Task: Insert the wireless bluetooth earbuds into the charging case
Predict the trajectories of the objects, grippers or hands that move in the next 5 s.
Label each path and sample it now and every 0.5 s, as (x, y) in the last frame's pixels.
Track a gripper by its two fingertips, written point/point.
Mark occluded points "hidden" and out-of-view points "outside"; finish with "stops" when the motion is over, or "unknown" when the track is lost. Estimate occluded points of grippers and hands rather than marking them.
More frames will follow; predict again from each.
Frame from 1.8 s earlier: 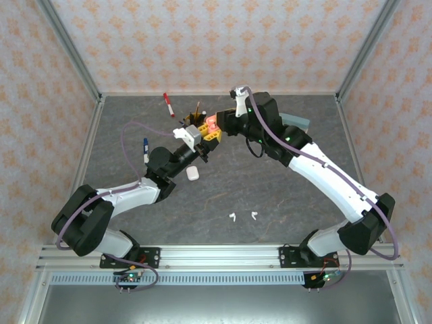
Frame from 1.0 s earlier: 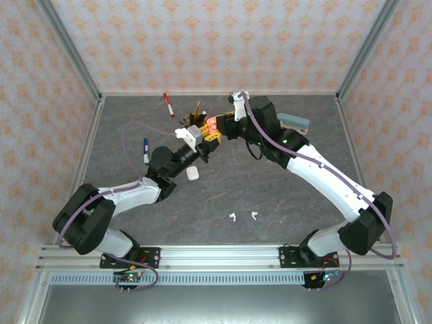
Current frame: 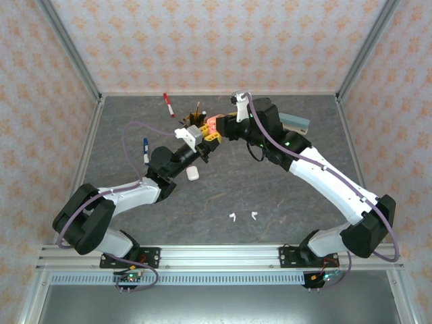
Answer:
pink charging case: (214, 124) (214, 123) (214, 123) (215, 123) (216, 124) (219, 125) (221, 127) stops
robot's right gripper: (217, 120)/(226, 117) (216, 120)/(226, 117) (214, 120)/(225, 117) (214, 119)/(225, 117) (218, 116)/(230, 114) (229, 115)/(241, 115) (232, 120)/(244, 122) (225, 125)/(238, 126) (228, 129)/(238, 128) (220, 136)/(225, 137) (215, 137)/(221, 137)

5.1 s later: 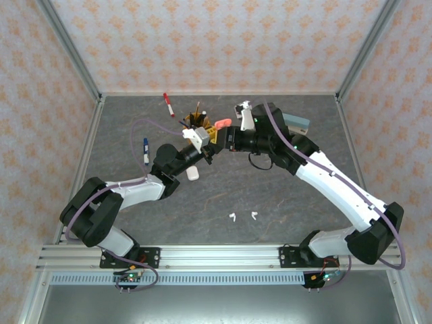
pink charging case: (223, 127) (223, 127) (224, 129) (225, 131) (229, 134) (240, 143) (246, 158) stops
robot's left gripper: (223, 130)/(226, 134) (223, 130)/(226, 134) (224, 130)/(227, 134) (224, 131)/(227, 135) (226, 132)/(229, 135) (244, 150)/(247, 152) (247, 160)/(250, 160) (238, 161)/(248, 160) (215, 150)/(233, 150) (156, 141)/(181, 135) (127, 152)/(147, 138)
robot's right gripper: (216, 136)/(221, 137) (220, 130)/(225, 131) (227, 100)/(233, 101) (219, 114)/(225, 114) (233, 126)/(240, 126) (261, 137)/(269, 139) (264, 145)/(273, 147) (259, 143)/(275, 148) (257, 142)/(275, 149) (225, 158)/(243, 161) (191, 167)/(209, 167)

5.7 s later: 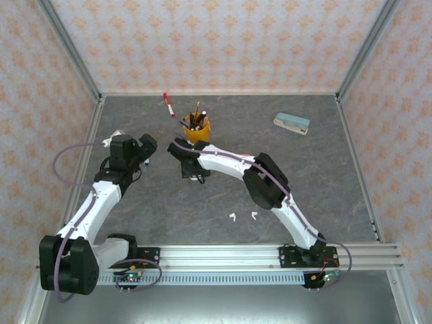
white charging case: (192, 173) (198, 177) (201, 179) (201, 179) (201, 179) (199, 178) (195, 182) (190, 186) hidden (185, 190) hidden
robot's left gripper: (132, 156)/(149, 140) (142, 158)/(159, 144) (148, 155)/(166, 142) (149, 154)/(167, 141) (149, 153)/(167, 140) (149, 151)/(167, 139) (149, 150)/(167, 138) (142, 149)/(159, 135) (134, 149)/(150, 133) (128, 148)/(144, 131) (129, 147)/(144, 131)
robot's right gripper: (189, 173)/(202, 172) (194, 178)/(208, 177) (196, 179)/(210, 180) (197, 177)/(211, 178) (198, 177)/(210, 178) (197, 176)/(205, 177) (194, 179)/(200, 179) (193, 182)/(199, 181) (188, 186)/(193, 184) (176, 192)/(184, 189) (174, 194)/(186, 189)

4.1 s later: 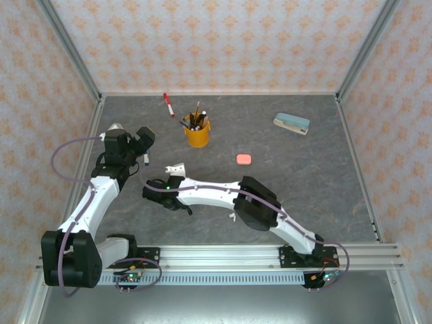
robot's left gripper: (132, 149)/(148, 133) (128, 147)/(143, 131) (130, 147)/(145, 131) (133, 147)/(148, 132) (135, 146)/(149, 131) (139, 145)/(154, 130) (143, 145)/(158, 131) (143, 145)/(158, 131) (143, 145)/(158, 131) (149, 146)/(165, 133) (157, 150)/(174, 139)
robot's right gripper: (187, 187)/(192, 185) (175, 193)/(183, 190) (177, 194)/(190, 189) (185, 185)/(199, 181) (185, 192)/(199, 187) (187, 190)/(197, 187) (201, 181)/(209, 179) (211, 179)/(216, 176) (206, 186)/(214, 181) (210, 176)/(229, 173) (202, 187)/(221, 186)

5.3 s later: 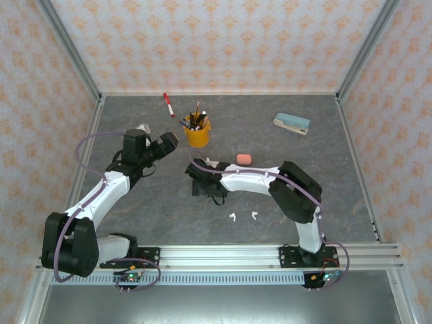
robot's right gripper: (199, 190)/(217, 191) (196, 192)/(216, 187) (200, 190)/(217, 179) (199, 189)/(214, 182) (205, 186)/(221, 185) stops

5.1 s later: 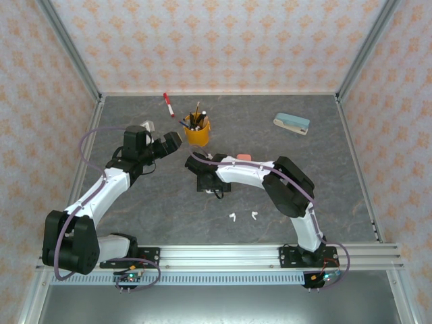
white charging case: (212, 187) (212, 187) (213, 187) (222, 175) (230, 163) (227, 156) (225, 155) (223, 154) (224, 153) (219, 150) (216, 153)
robot's left gripper: (160, 148)/(178, 139) (161, 148)/(178, 139) (161, 148)/(179, 139) (165, 155)/(182, 147) (187, 171)/(201, 165) (211, 167)/(222, 166) (217, 161)/(226, 160) (221, 159)/(228, 157) (223, 157)/(226, 156) (224, 156)/(226, 156) (214, 155)/(216, 155)
robot's right gripper: (206, 186)/(223, 186) (206, 186)/(223, 186) (209, 186)/(222, 186) (212, 177)/(225, 179) (228, 157)/(239, 164) (225, 150)/(234, 159) (223, 150)/(231, 159) (222, 149)/(230, 159) (223, 149)/(230, 159) (228, 140)/(239, 155) (238, 149)/(252, 158)

